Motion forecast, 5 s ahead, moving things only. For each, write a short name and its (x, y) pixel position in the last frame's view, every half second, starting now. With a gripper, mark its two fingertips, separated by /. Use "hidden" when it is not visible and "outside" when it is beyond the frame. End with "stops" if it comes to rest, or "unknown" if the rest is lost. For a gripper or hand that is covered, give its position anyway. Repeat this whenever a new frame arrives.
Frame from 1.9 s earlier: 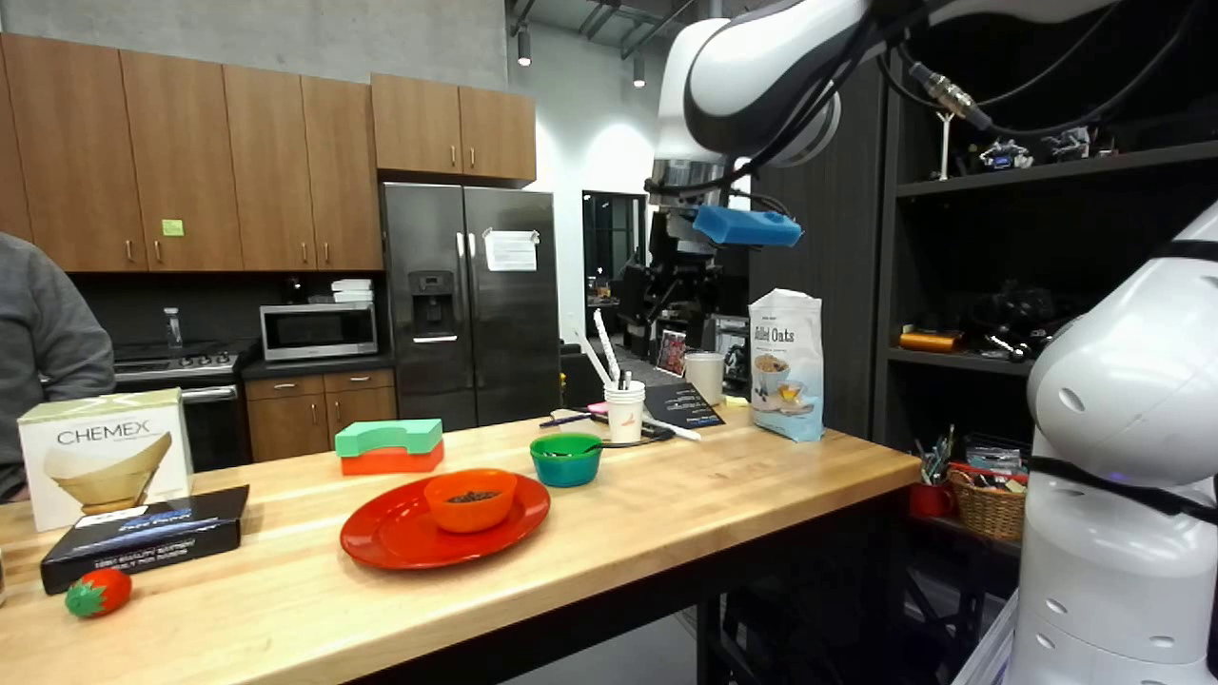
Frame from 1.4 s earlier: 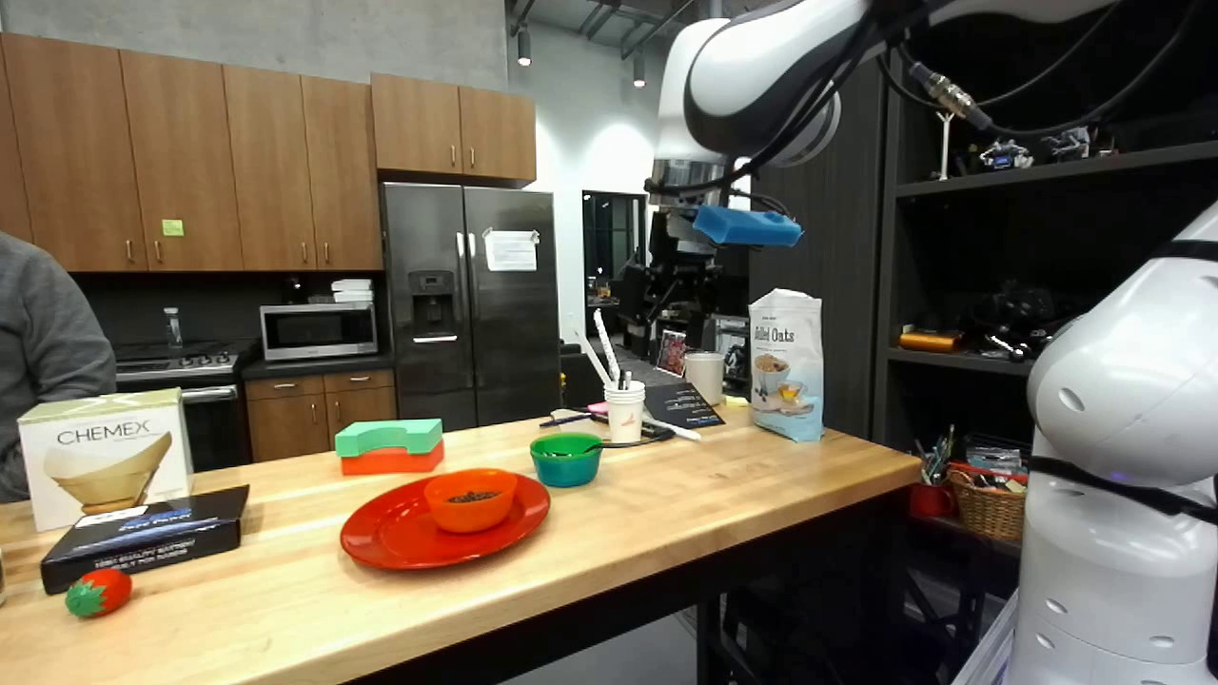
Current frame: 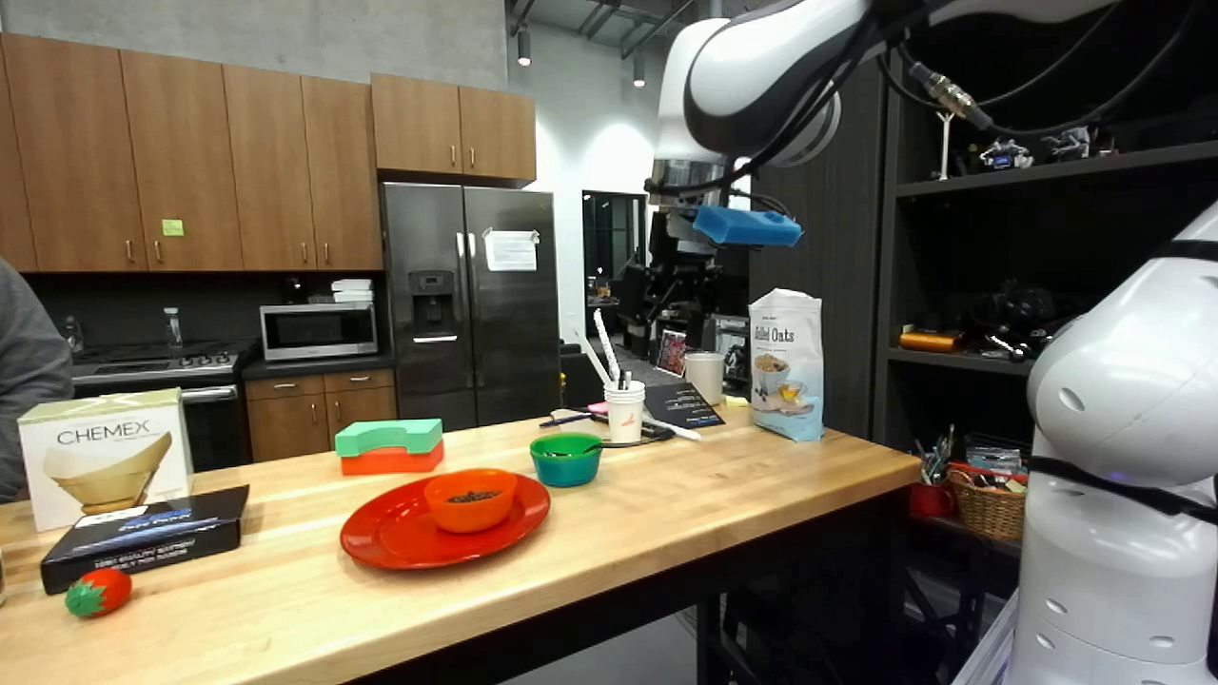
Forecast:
gripper: (688, 352)/(639, 360) (688, 352)/(639, 360) (680, 351)/(632, 361) (587, 378)/(545, 390) (551, 397)/(510, 412) (559, 400)/(517, 419) (587, 401)/(542, 426) (613, 397)/(568, 425) (614, 395)/(566, 421) (640, 381)/(600, 405) (652, 374)/(620, 394)

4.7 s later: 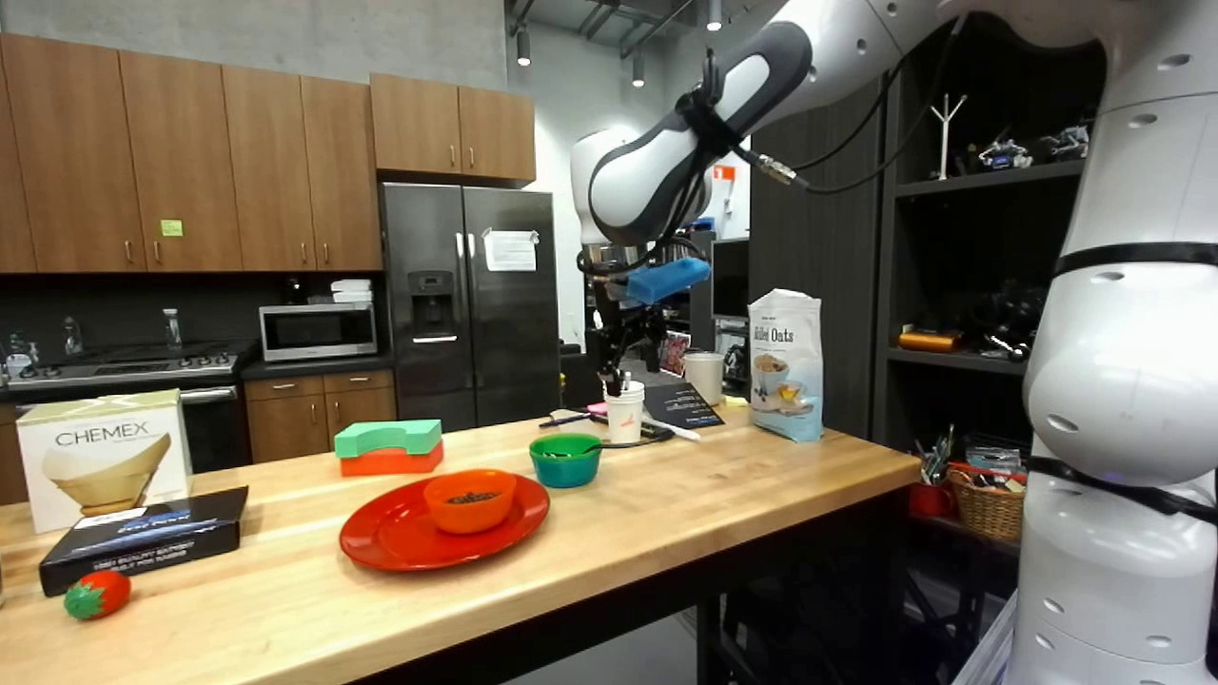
gripper: (652, 375)/(616, 397) (643, 375)/(616, 393) (647, 383)/(629, 400) (646, 383)/(629, 401) (642, 387)/(621, 401) (643, 387)/(621, 402) (646, 406)/(624, 421) (650, 433)/(628, 449) (653, 439)/(631, 455) (655, 448)/(635, 463) (651, 460)/(642, 467)

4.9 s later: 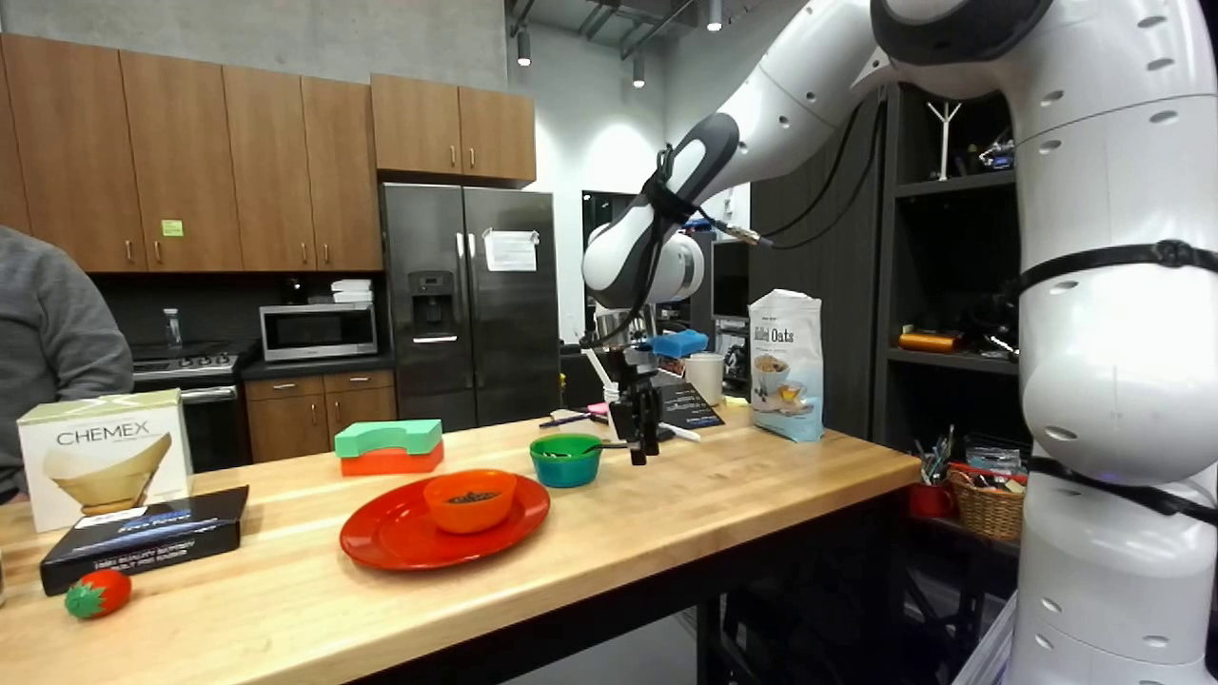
black slotted spoon: (586, 451) (588, 451) (584, 435) (573, 423) (551, 417) (529, 412) (523, 420) (526, 434) (518, 434) stops
gripper: (652, 458)/(640, 467) (649, 461)/(644, 465) (650, 446)/(645, 451) (642, 422)/(638, 428) (622, 412)/(619, 419) (594, 417)/(590, 423) (587, 423)/(582, 428) (605, 446)/(601, 451) (612, 475)/(611, 481) (587, 443)/(586, 450) (590, 438)/(587, 444)

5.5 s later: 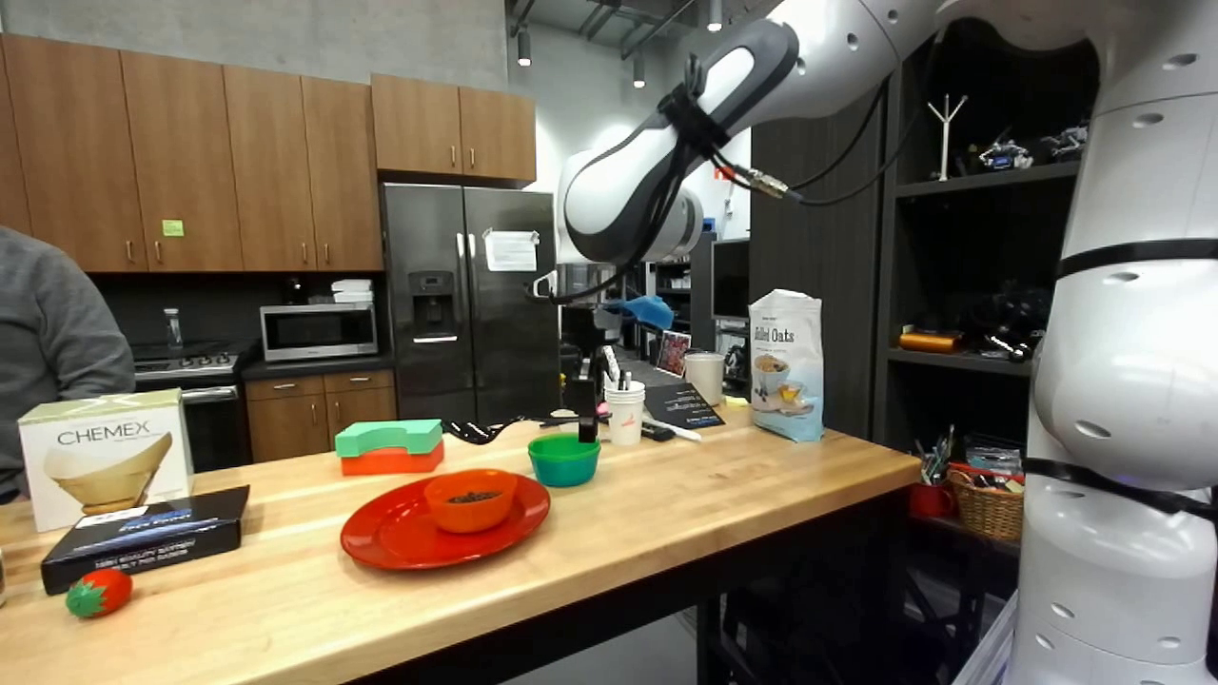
black slotted spoon: (514, 424) (511, 440) (502, 445) (492, 444) (484, 443) (496, 455) (521, 483) (497, 483) (490, 481) stops
gripper: (588, 439)/(586, 445) (585, 455)/(583, 460) (575, 464)/(571, 470) (566, 469)/(561, 473) (553, 469)/(546, 469) (562, 479)/(554, 478) (588, 510)/(582, 509) (558, 504)/(553, 504) (551, 492)/(547, 494) stops

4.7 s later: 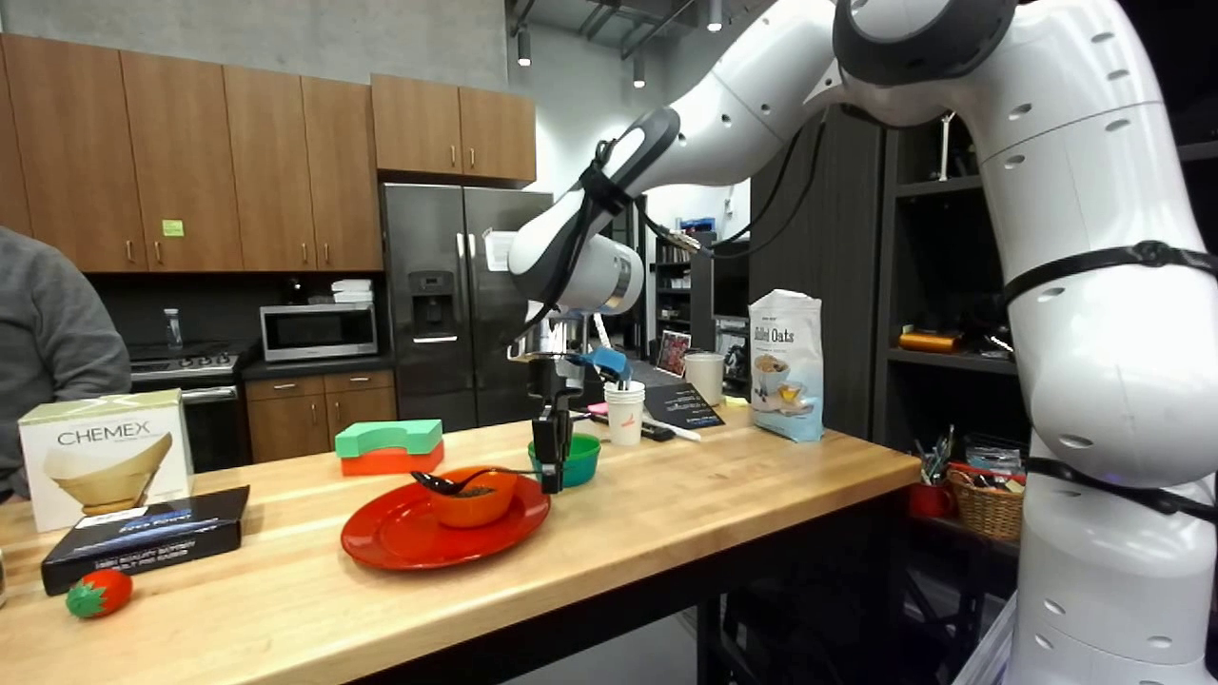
black slotted spoon: (480, 478) (484, 476) (491, 473) (496, 467) (512, 451) (514, 449) (514, 446) (504, 456) (493, 468) (484, 477) (484, 473)
orange bowl: (472, 497) (472, 497) (470, 496) (468, 495) (470, 491) (470, 491) (472, 491) (464, 494) (455, 498) stops
gripper: (554, 493)/(550, 495) (561, 490)/(557, 493) (568, 481)/(565, 485) (568, 468)/(566, 476) (582, 442)/(581, 451) (582, 432)/(582, 442) (581, 426)/(582, 436) (580, 428)/(582, 438) (566, 440)/(568, 450) (553, 460)/(557, 468) (552, 466)/(554, 472)

